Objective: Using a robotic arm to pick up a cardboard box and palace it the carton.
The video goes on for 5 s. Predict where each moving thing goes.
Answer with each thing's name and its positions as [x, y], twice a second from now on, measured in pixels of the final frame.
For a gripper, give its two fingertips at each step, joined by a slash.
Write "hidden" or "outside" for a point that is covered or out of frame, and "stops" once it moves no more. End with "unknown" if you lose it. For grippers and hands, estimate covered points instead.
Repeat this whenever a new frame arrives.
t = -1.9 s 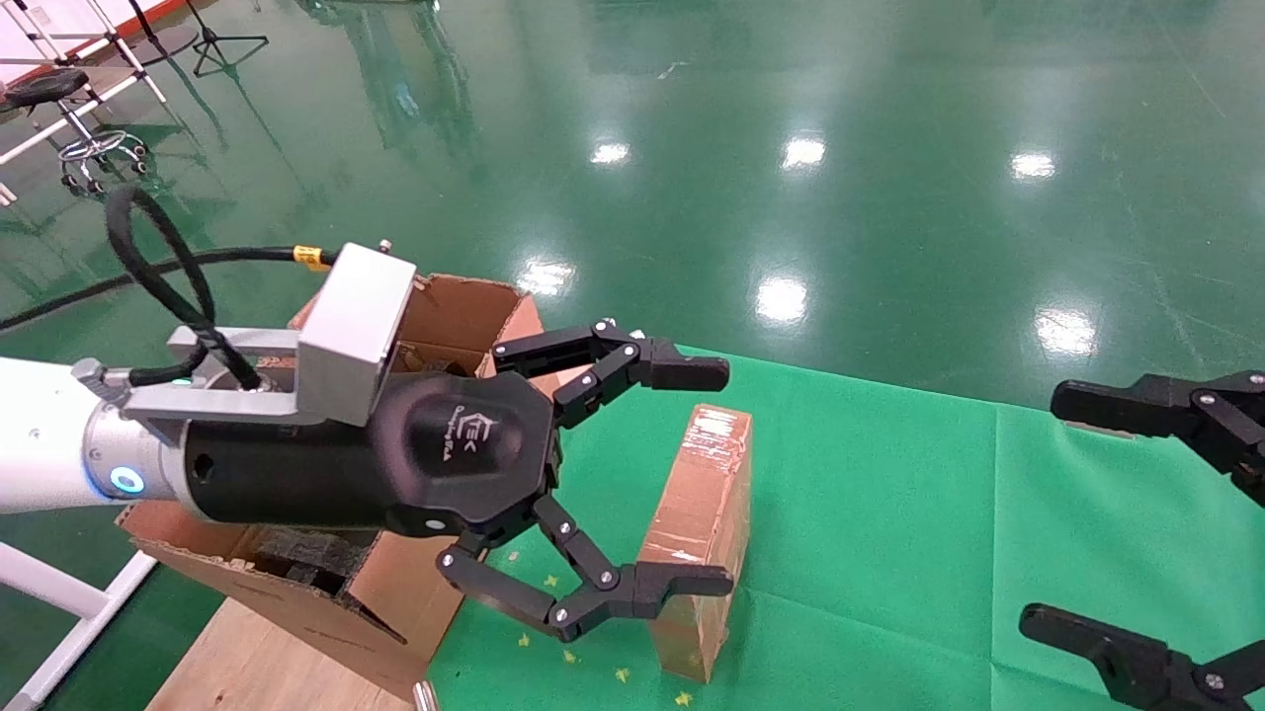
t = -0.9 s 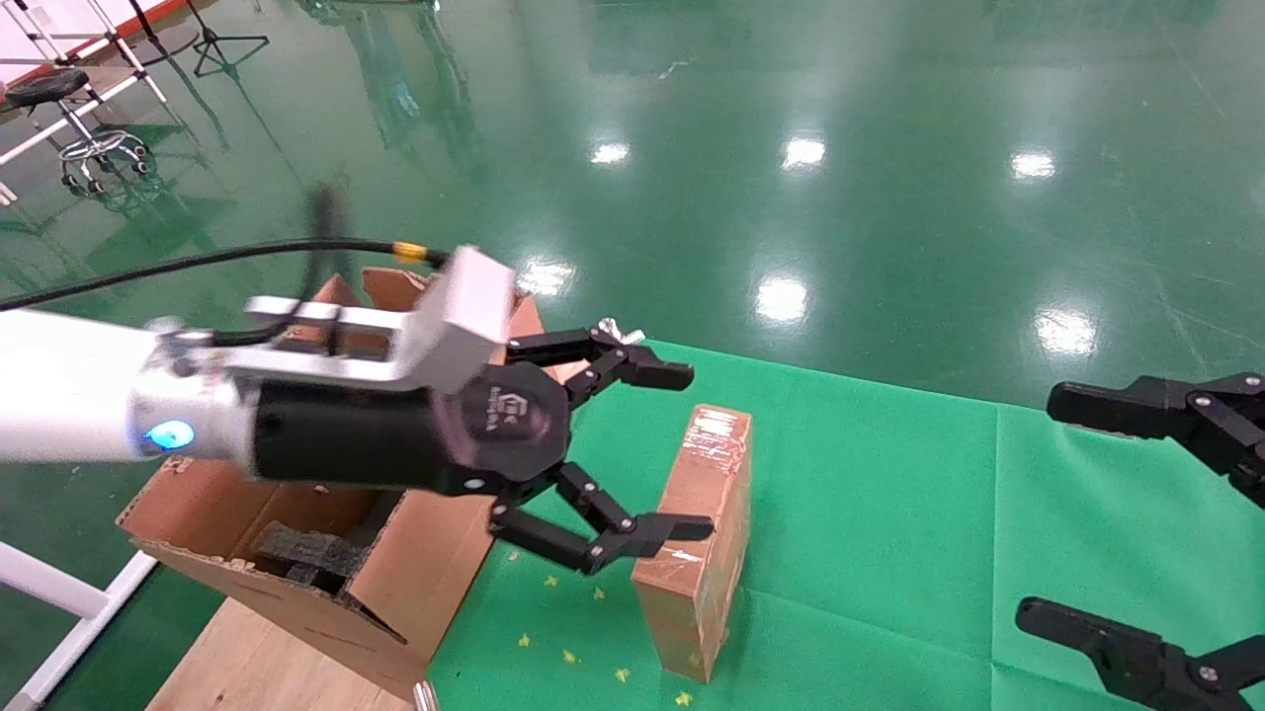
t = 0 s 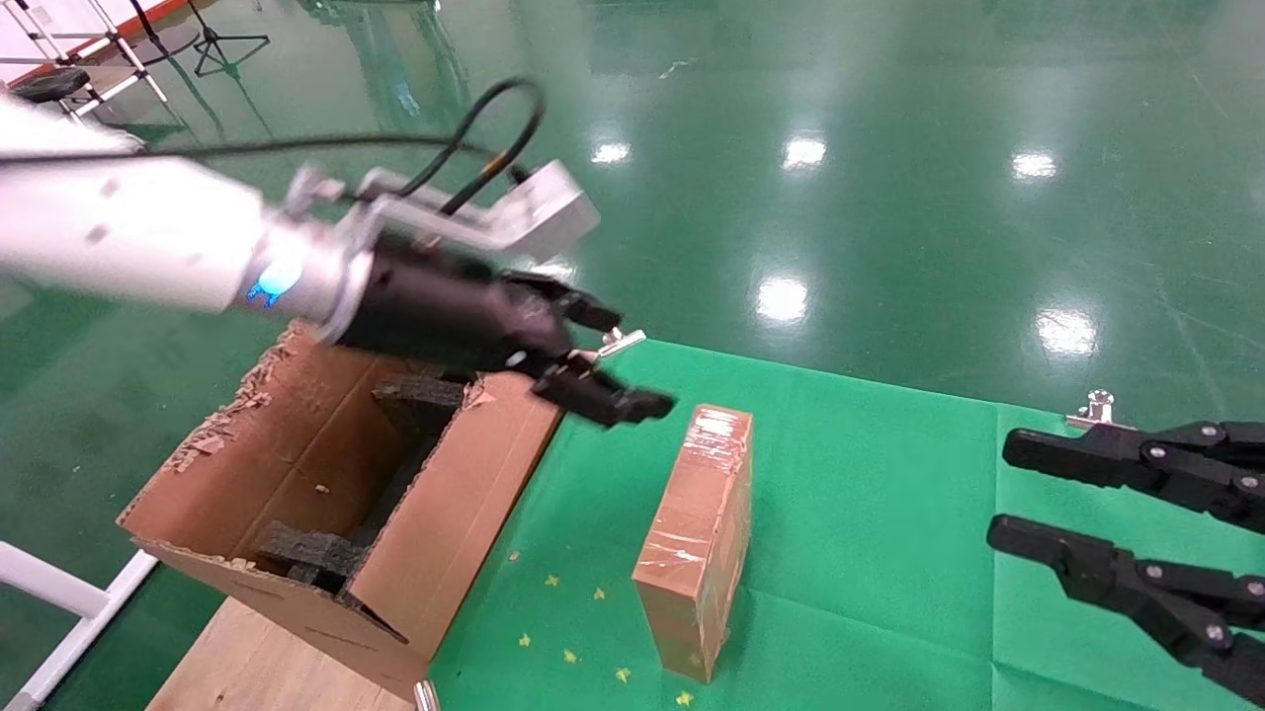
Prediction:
small taped cardboard box: [698, 541] [698, 541] [698, 541] [698, 541] [699, 542] [700, 543] [664, 465] [520, 208] [293, 287] [293, 360] [293, 434]
robot's left gripper: [659, 445]/[628, 372] [718, 447]/[659, 402] [757, 477]/[696, 427] [761, 495]/[703, 440] [760, 493]/[704, 440] [756, 489]/[712, 448] [716, 383]/[694, 365] [500, 134]/[482, 122] [325, 255]/[309, 246] [278, 362]/[263, 354] [274, 387]/[260, 378]
robot's right gripper: [1178, 617]/[1194, 512] [1172, 572]/[1176, 545] [1172, 564]/[1174, 553] [1172, 564]/[1174, 552] [1172, 575]/[1178, 542] [1180, 623]/[1198, 507] [1210, 681]/[1236, 479] [1226, 704]/[1252, 471] stops

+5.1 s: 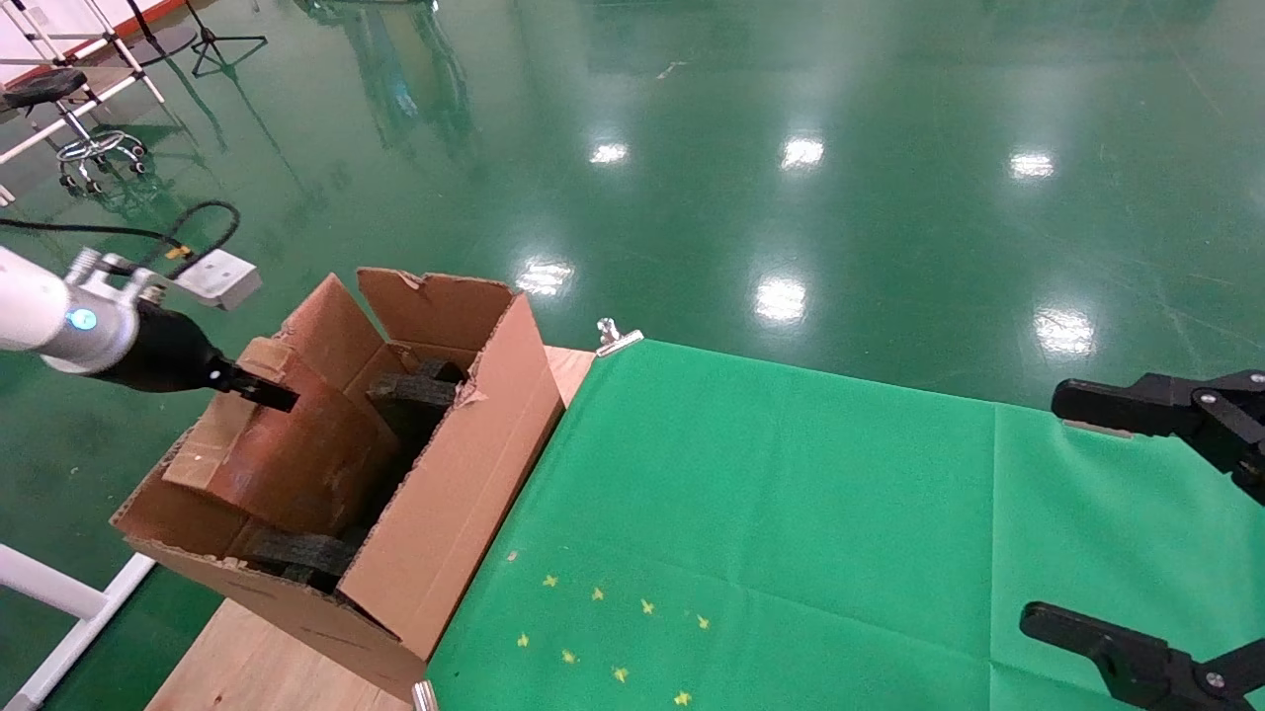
small taped cardboard box: [293, 448] [311, 470] [333, 492] [368, 510] [382, 517] stops
robot's left gripper: [281, 389]/[267, 380] [324, 413]/[310, 405] [334, 424]/[318, 415] [341, 421]/[311, 403] [384, 336]/[338, 305] [415, 297]/[367, 256] [489, 316]/[447, 273] [586, 348]/[553, 292] [659, 400]/[636, 317] [696, 514]/[692, 374] [691, 622]/[706, 430]

